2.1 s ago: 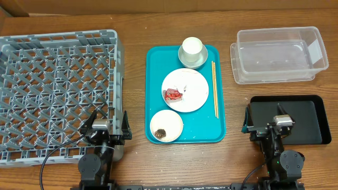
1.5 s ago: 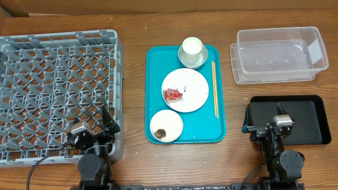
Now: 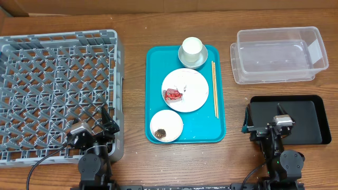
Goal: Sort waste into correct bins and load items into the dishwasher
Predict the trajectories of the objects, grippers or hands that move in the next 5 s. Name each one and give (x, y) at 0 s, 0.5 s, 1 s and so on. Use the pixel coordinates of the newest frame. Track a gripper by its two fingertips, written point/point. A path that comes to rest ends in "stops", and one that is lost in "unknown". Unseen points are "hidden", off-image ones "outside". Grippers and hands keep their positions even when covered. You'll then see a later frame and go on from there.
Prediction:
robot's left gripper: (77, 119)/(102, 108) (77, 119)/(102, 108) (77, 119)/(102, 108) (68, 125)/(92, 110) (65, 127)/(89, 110) stops
robot's right gripper: (246, 107)/(276, 105) (246, 107)/(276, 105) (246, 107)/(276, 105) (249, 105)/(280, 103) (245, 110)/(278, 96) (248, 90)/(278, 78) (196, 62)/(215, 58) (182, 83)/(197, 87) (189, 90)/(198, 93) (185, 93)/(194, 96) (190, 96)/(190, 96)

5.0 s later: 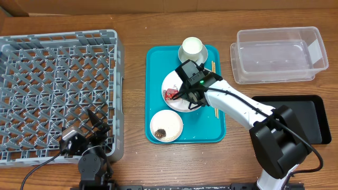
large white napkin: (192, 97) (199, 69) (259, 43) (283, 65) stops
small crumpled white tissue: (182, 83) (182, 83) (182, 83) (182, 83) (182, 83) (182, 83) (182, 81) (183, 79) (231, 51) (257, 54) (256, 53)
robot's right gripper: (190, 96)/(190, 96) (208, 60)/(208, 60) (269, 37)/(270, 38) (238, 31)/(258, 45) (178, 67)/(198, 71) (186, 74)/(205, 77) (183, 79)/(200, 79) (191, 77)/(191, 77) (235, 36)/(235, 36) (255, 34)/(275, 53) (181, 69)/(205, 71)

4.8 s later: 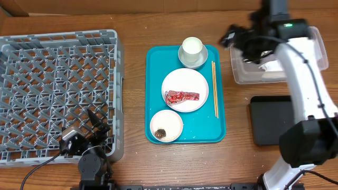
red wrapper: (182, 97) (182, 97) (182, 97) (182, 97) (181, 96) (195, 81) (249, 43) (261, 51) hidden (261, 51) hidden
robot's right gripper: (212, 47)/(235, 57) (168, 91)/(192, 89) (178, 93)/(200, 98) (187, 93)/(200, 102) (189, 96)/(194, 103) (197, 77)/(197, 77) (276, 37)/(276, 38) (259, 28)/(276, 48) (200, 45)/(220, 51) (164, 61)/(187, 55) (199, 53)/(222, 56)

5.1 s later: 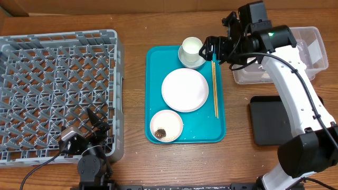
robot's left gripper: (65, 126)/(88, 109) (60, 112)/(87, 103) (68, 79)/(104, 77) (117, 34)/(143, 41) (156, 22)/(182, 35) (193, 37)/(207, 48) (197, 50)/(206, 58) (197, 49)/(204, 55) (194, 49)/(200, 53) (195, 50)/(199, 53) (198, 49)/(198, 49)
robot's right gripper: (200, 55)/(224, 58) (209, 45)/(232, 50) (284, 28)/(303, 46) (291, 28)/(310, 48) stops

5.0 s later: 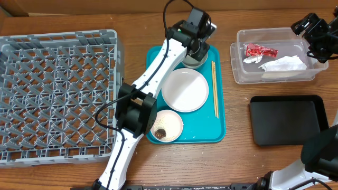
white cup: hidden hidden (57, 51) (54, 59) (55, 61) (57, 62) (51, 69) (48, 72) stops
robot's left gripper: (198, 49)/(198, 49) (139, 12)/(139, 12) (46, 44)/(46, 44) (44, 54)/(44, 54) (48, 53)/(48, 53) (48, 57)/(48, 56) (39, 71)/(39, 70) (23, 85)/(23, 85) (52, 53)/(52, 53) (46, 58)/(46, 58) (50, 63)/(50, 63)

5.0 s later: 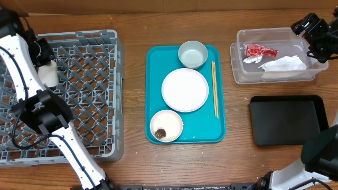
grey bowl: (193, 55) (193, 55) (193, 55) (193, 55) (193, 55) (193, 55) (193, 55) (193, 55) (193, 57) (192, 54) (126, 39)
robot's left gripper: (50, 63)/(50, 63) (30, 76)/(30, 76) (32, 51)/(34, 48) (140, 23)/(162, 21) (201, 41)/(219, 52) (189, 58)/(203, 66) (198, 51)/(210, 59) (199, 61)/(206, 66) (200, 65)/(203, 67) (203, 60)/(204, 60) (147, 21)/(147, 21)

